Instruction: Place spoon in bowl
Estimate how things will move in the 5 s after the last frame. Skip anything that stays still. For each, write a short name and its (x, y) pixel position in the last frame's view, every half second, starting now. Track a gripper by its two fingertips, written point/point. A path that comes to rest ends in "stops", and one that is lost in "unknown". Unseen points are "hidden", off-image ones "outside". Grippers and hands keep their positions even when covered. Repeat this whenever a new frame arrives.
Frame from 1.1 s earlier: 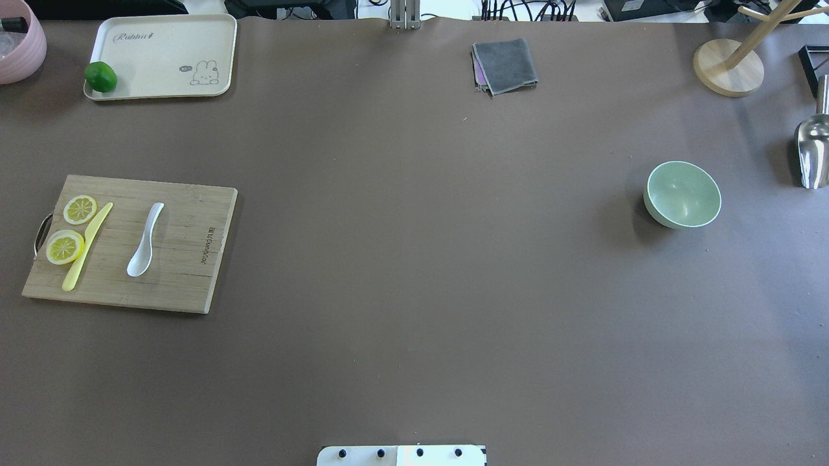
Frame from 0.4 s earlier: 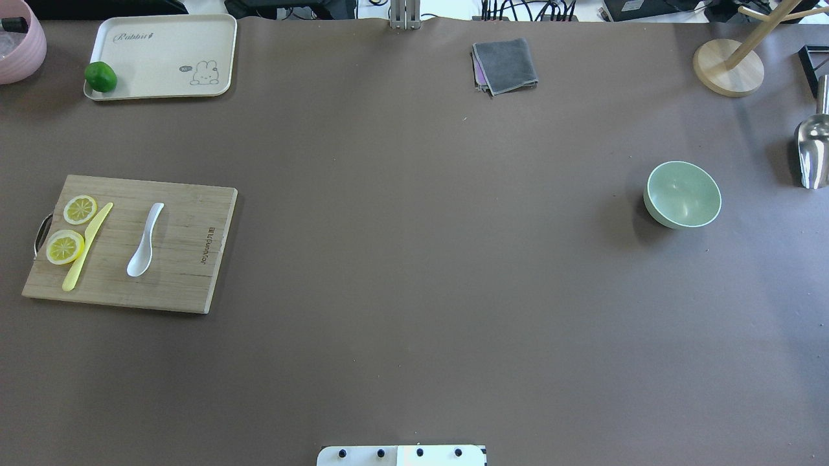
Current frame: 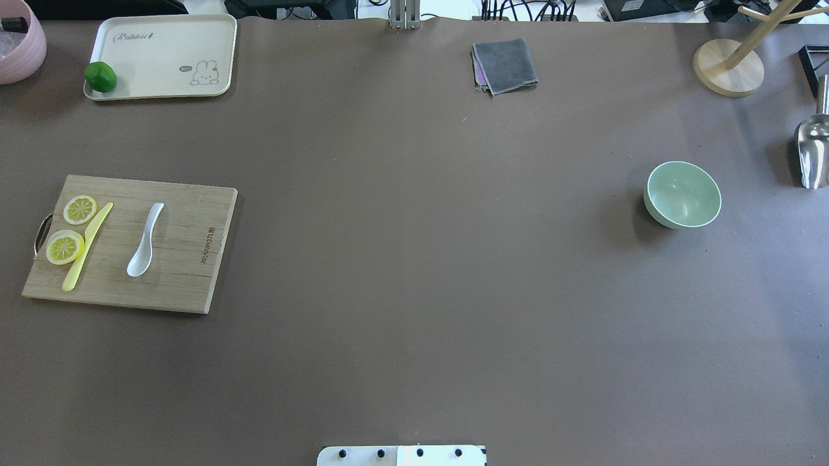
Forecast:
white ceramic spoon: (145, 242) (145, 242) (145, 242) (145, 242) (145, 242) (145, 242) (145, 242) (174, 235) (206, 227) (238, 219) (331, 239)
light green bowl: (683, 194) (683, 194) (683, 194) (683, 194) (683, 194) (670, 190) (656, 184) (580, 205) (499, 228) (418, 251) (409, 254)
robot's left gripper: outside outside/(29, 175) (38, 177)/(81, 185) (77, 181)/(118, 189) (93, 183)/(134, 191) (102, 190)/(142, 198) (121, 207)/(155, 213) (141, 220)/(155, 223) (155, 219)/(158, 220) (231, 196)/(234, 196) (330, 210)/(334, 210)
robot's right gripper: outside outside (792, 172)/outside (724, 177)/(769, 171) (703, 181)/(744, 178) (708, 187)/(733, 186) (691, 184)/(693, 184) (581, 191)/(583, 192) (488, 227)/(490, 228) (444, 259)/(447, 260) (461, 232)/(498, 243)

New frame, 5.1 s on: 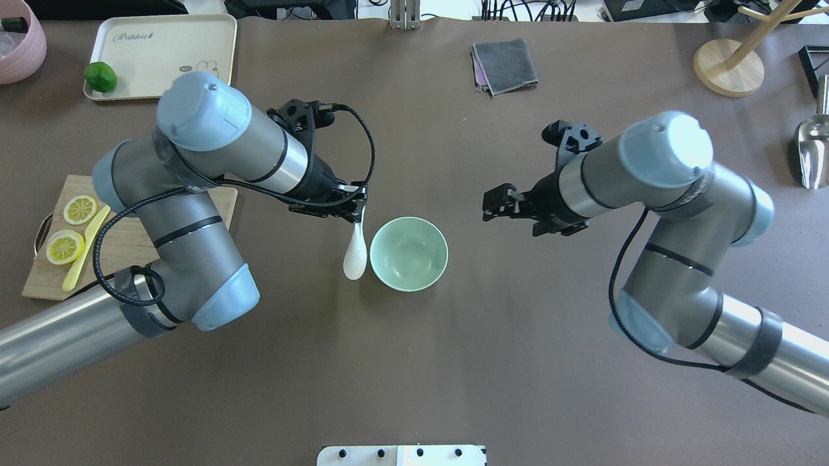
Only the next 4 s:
white ceramic spoon: (356, 245) (404, 253) (409, 242) stops
robot's left gripper: (353, 216)/(356, 216) (403, 223)/(408, 223) (346, 192)/(388, 188) (175, 142)/(219, 150) outside/(21, 144) outside outside outside outside
robot's right gripper: (486, 216)/(530, 229) (589, 189)/(634, 199) (642, 173)/(686, 184) (737, 174)/(783, 177) outside outside stops

